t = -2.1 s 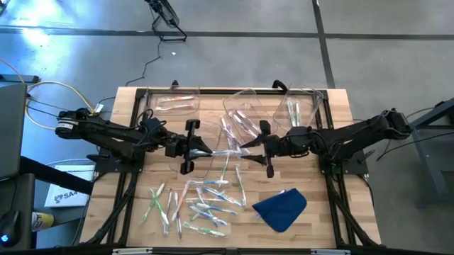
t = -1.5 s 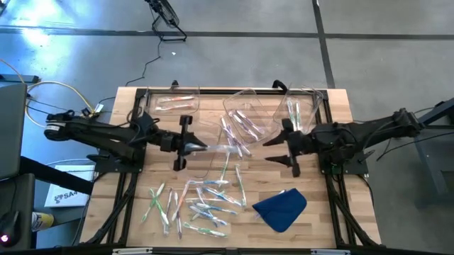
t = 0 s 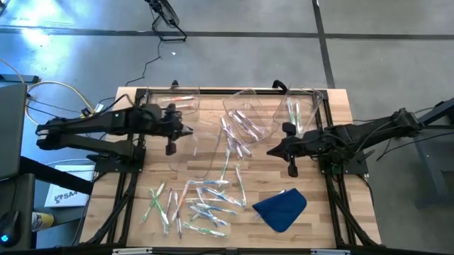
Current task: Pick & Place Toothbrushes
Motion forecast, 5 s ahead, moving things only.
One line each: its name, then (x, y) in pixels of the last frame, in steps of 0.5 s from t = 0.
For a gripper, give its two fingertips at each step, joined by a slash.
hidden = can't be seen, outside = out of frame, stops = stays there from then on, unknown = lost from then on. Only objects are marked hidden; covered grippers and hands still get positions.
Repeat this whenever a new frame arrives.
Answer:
blue and white wrapped toothbrush: (195, 140) (196, 146) (198, 152) stops
robot's left gripper: (194, 131)/(194, 132) (202, 146)/(202, 147) (203, 156)/(203, 157) (204, 155)/(204, 156) (203, 151)/(203, 154) (204, 148)/(205, 153) (212, 136)/(212, 142) (221, 130)/(220, 137) (220, 130)/(219, 137) (218, 139)/(217, 141) (219, 138)/(219, 138)
robot's right gripper: (267, 153)/(267, 153) (265, 159)/(265, 158) (264, 162)/(264, 162) (264, 162)/(264, 162) (265, 165)/(265, 164) (265, 165)/(265, 164) (265, 165)/(265, 164) (264, 162)/(264, 162) (263, 161)/(263, 160) (263, 159)/(263, 159) (263, 157)/(263, 156)

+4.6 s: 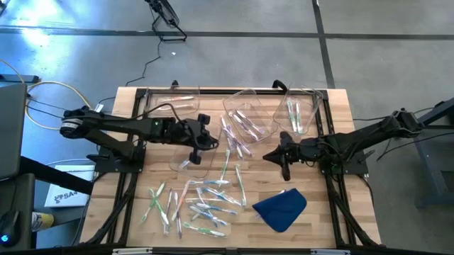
robot's left gripper: (218, 140)/(218, 140) (220, 137)/(220, 137) (222, 143)/(222, 143) (221, 152)/(221, 152) stops
robot's right gripper: (263, 157)/(263, 157) (263, 157)/(263, 156) (263, 156)/(263, 156) (263, 162)/(263, 162) (263, 164)/(262, 163) (262, 150)/(262, 150) (249, 155)/(249, 155) (245, 163)/(245, 163) (241, 165)/(241, 164) (231, 170)/(231, 170) (233, 164)/(233, 164)

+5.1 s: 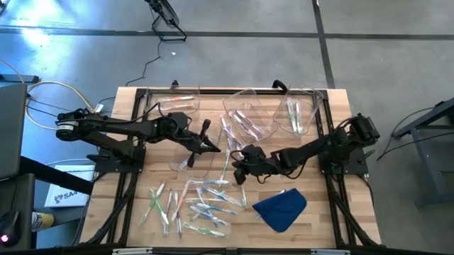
robot's right gripper: (233, 164)/(233, 164) (235, 171)/(237, 169) (231, 172)/(232, 172) (231, 177)/(231, 177) (230, 176)/(231, 176) (232, 177)/(232, 176) (241, 176)/(241, 176) (241, 177)/(241, 177) (239, 177)/(243, 175) (238, 179)/(242, 177) (237, 180)/(240, 178)

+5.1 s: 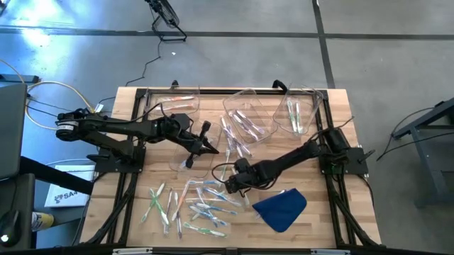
green and white wrapped toothbrush: (241, 187) (246, 185) (257, 180) (271, 170) (286, 158) (291, 125) (291, 104) (290, 108) (289, 112) stops
robot's right gripper: (239, 179)/(240, 179) (243, 177)/(244, 177) (250, 172)/(251, 172) (261, 166)/(261, 165) (277, 151)/(278, 151) (288, 114)/(288, 114) (299, 94)/(299, 94) (300, 101)/(300, 101) (296, 104)/(300, 103) (292, 102)/(299, 101) (290, 102)/(290, 102)

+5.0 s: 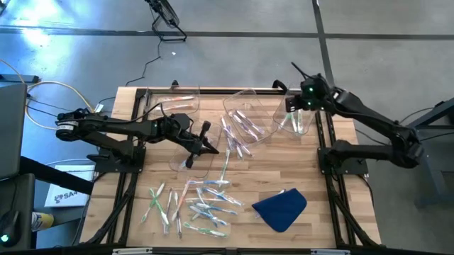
robot's left gripper: (219, 153)/(219, 153) (219, 153)/(219, 153) (221, 151)/(221, 151) (216, 149)/(216, 149) (206, 163)/(206, 163) (204, 171)/(204, 171) (217, 174)/(217, 174) (226, 179)/(226, 179) (231, 192)/(231, 192) (239, 193)/(233, 199) (239, 197)/(234, 204)
robot's right gripper: (290, 102)/(291, 102) (278, 110)/(278, 110) (273, 120)/(273, 119) (274, 128)/(274, 128) (271, 149)/(271, 149) (270, 160)/(270, 160) (270, 165)/(270, 164) stops

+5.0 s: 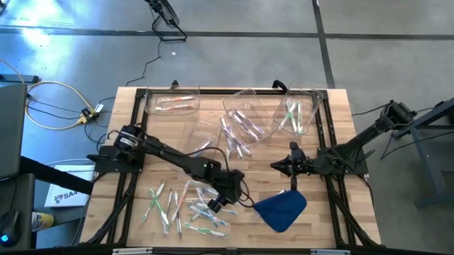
blue and white wrapped toothbrush: (223, 196) (223, 196) (223, 196) (223, 196) (223, 196) (224, 196) (225, 196) (231, 194) (238, 185) (231, 162) (225, 149)
robot's left gripper: (239, 197)/(234, 204) (237, 200)/(231, 207) (236, 201)/(231, 208) (236, 201)/(231, 208) (235, 203)/(232, 206) (234, 204)/(234, 204) (234, 203)/(234, 204) (243, 204)/(243, 205) (259, 192)/(259, 192) (228, 153)/(228, 153) (222, 146)/(222, 146)

